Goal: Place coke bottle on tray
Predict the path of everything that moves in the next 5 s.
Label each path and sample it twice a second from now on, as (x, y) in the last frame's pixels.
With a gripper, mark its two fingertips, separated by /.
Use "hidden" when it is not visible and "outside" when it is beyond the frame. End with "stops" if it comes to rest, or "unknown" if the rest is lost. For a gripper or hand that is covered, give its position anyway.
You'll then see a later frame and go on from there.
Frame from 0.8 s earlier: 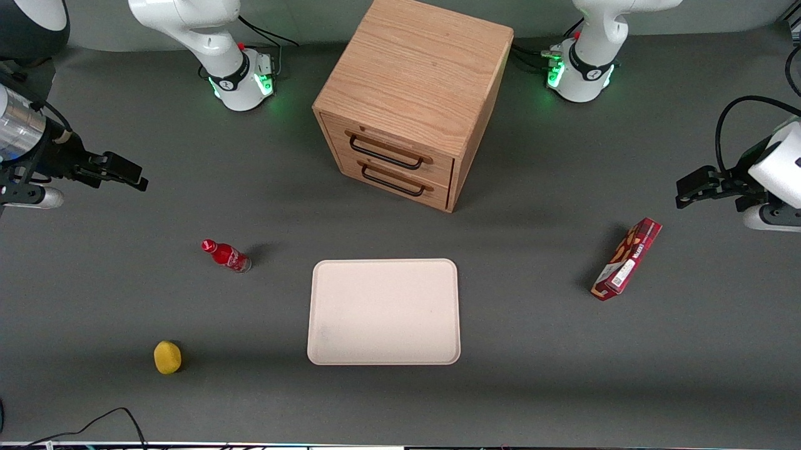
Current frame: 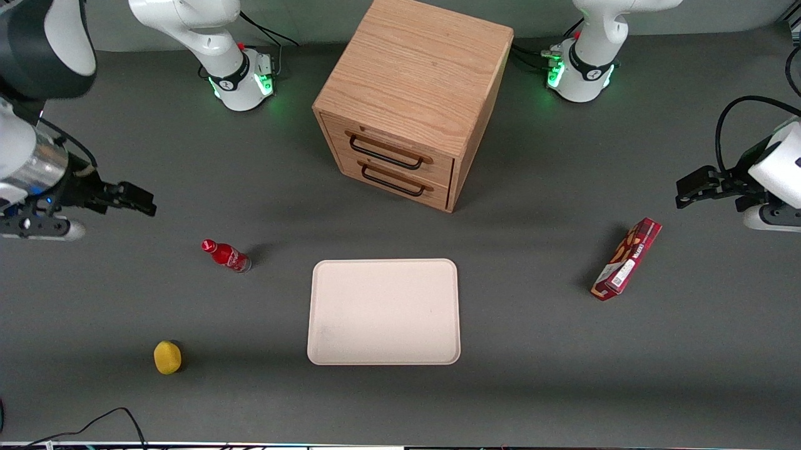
red coke bottle: (228, 256) (228, 256) (228, 256) (228, 256) (228, 256) (228, 256) (214, 253) (175, 236) (188, 252) (269, 290) (316, 332)
gripper: (109, 211)/(154, 213) (153, 267)/(192, 269) (190, 262)/(226, 261) (194, 245)/(229, 244) (207, 243)/(218, 243) (207, 243)/(218, 243) (201, 243)/(212, 243) (134, 208)/(148, 208) (153, 235)/(168, 234) (254, 276)/(267, 275) (298, 317)/(311, 315)

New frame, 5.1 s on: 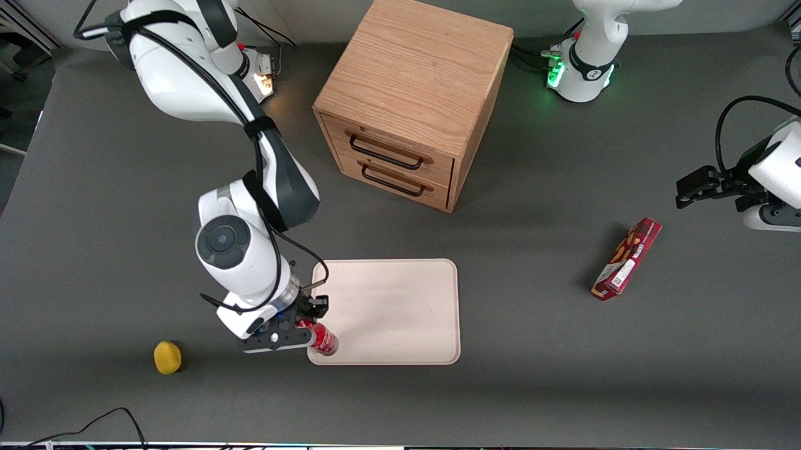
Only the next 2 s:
gripper: (301, 322)/(314, 320) (312, 327)/(324, 326) (308, 326)/(331, 324) (278, 307)/(320, 305) (184, 225)/(227, 228)

